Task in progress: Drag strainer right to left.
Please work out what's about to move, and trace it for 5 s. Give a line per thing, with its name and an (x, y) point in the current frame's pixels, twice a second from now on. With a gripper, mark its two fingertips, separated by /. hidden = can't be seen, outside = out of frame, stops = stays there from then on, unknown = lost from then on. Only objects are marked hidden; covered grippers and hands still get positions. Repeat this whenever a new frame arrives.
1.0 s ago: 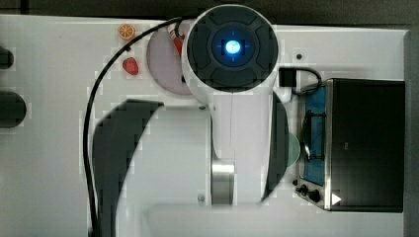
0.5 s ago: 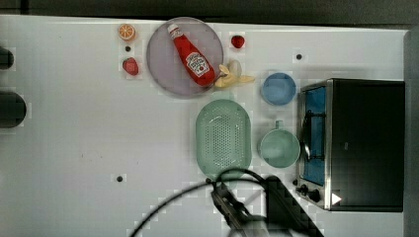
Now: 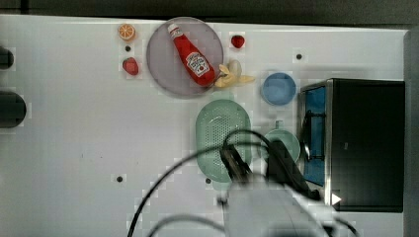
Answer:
green oval strainer: (223, 141) (223, 141) (223, 141) (221, 140) (218, 139) (206, 139) (180, 139) (162, 142) (144, 135) (121, 131) (105, 133)
gripper: (255, 199)/(233, 159) (221, 186)/(212, 156) (217, 152)/(211, 125) (210, 158)/(208, 132) (198, 155)/(196, 129) (188, 152)/(188, 127) (162, 153)/(161, 127) (143, 158)/(143, 132) (124, 146)/(125, 120) (105, 146)/(107, 120) (93, 149)/(96, 123)

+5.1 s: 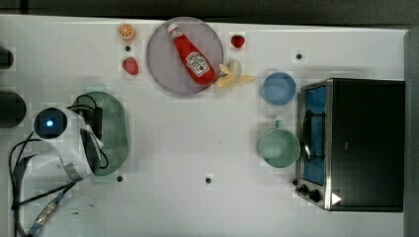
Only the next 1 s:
green oval strainer: (101, 134) (90, 135) (92, 136)
gripper: (88, 148)/(89, 122) (76, 148)/(78, 122) (85, 158)/(82, 131)

